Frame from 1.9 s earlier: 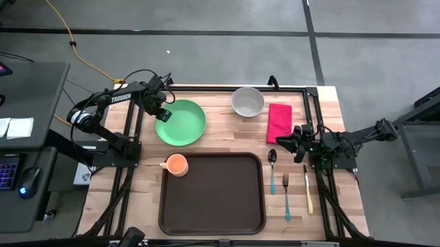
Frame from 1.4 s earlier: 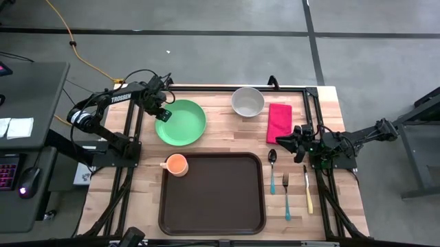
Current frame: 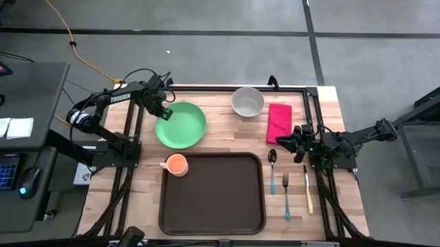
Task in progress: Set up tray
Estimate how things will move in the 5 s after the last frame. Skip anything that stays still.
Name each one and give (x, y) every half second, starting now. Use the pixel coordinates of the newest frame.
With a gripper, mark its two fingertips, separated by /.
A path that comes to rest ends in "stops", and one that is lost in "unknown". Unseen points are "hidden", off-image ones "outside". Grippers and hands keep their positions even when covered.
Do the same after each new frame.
green plate: (180, 125) (180, 125) (182, 125) (184, 123) (184, 122) (190, 106) (192, 97) (194, 100) (200, 111) (205, 121) (208, 127)
robot's left gripper: (161, 115)/(161, 115) (162, 115)/(162, 115) (163, 114)/(163, 114) (164, 114)/(164, 114) (165, 112)/(165, 112) (170, 95)/(170, 95) (170, 86)/(170, 86) (173, 92)/(173, 92) (180, 100)/(180, 100) (186, 109)/(186, 109) (188, 113)/(188, 113)

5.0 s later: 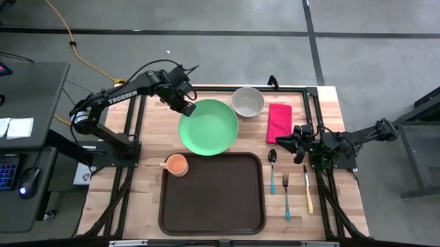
green plate: (208, 127) (209, 134) (210, 144) (212, 156) (213, 161) (214, 164) (217, 173) (215, 181) (214, 183) (211, 192) (213, 194)
robot's left gripper: (188, 113)/(188, 113) (190, 118)/(190, 118) (192, 125)/(192, 125) (196, 135)/(196, 135) (196, 140)/(196, 141) (197, 141)/(197, 141) (199, 149)/(199, 149) (201, 156)/(201, 156) (201, 158)/(201, 158) (200, 165)/(200, 165) (200, 168)/(200, 168)

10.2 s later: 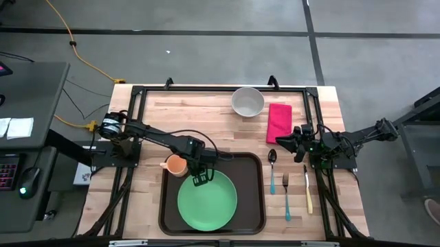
robot's left gripper: (198, 171)/(199, 173) (199, 167)/(199, 169) (205, 161)/(205, 164) (210, 150)/(210, 153) (209, 139)/(209, 143) (207, 138)/(207, 141) (201, 129)/(201, 132) (193, 124)/(194, 127) (186, 125)/(187, 128) (181, 124)/(182, 127) (181, 130)/(182, 133)

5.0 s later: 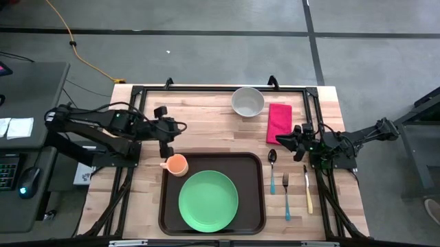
robot's left gripper: (181, 130)/(182, 133) (178, 129)/(178, 132) (174, 128)/(175, 132) (173, 133)/(173, 136) (171, 134)/(172, 137) (168, 132)/(168, 135) (163, 129)/(163, 132) (164, 132)/(164, 135) (167, 136)/(167, 139) (170, 139)/(170, 142) (170, 141)/(170, 144)
robot's right gripper: (276, 139)/(276, 137) (276, 139)/(276, 138) (276, 139)/(276, 138) (276, 139)/(276, 138) (276, 139)/(276, 138) (276, 139)/(276, 138) (276, 139)/(276, 138) (276, 138)/(276, 136) (277, 135)/(277, 133) (279, 131)/(279, 129) (283, 124)/(283, 122)

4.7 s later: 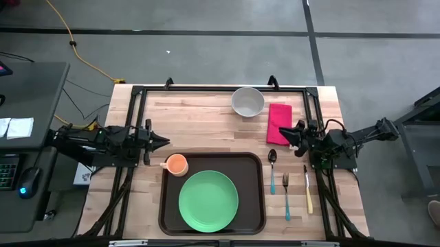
robot's right gripper: (279, 130)/(279, 129) (282, 121)/(283, 119) (270, 112)/(272, 109) (252, 106)/(254, 103) (249, 105)/(251, 103) (250, 103)/(251, 101) (249, 104)/(251, 101) (248, 107)/(251, 100) (251, 114)/(254, 107) (248, 115)/(250, 108) (248, 115)/(250, 109)

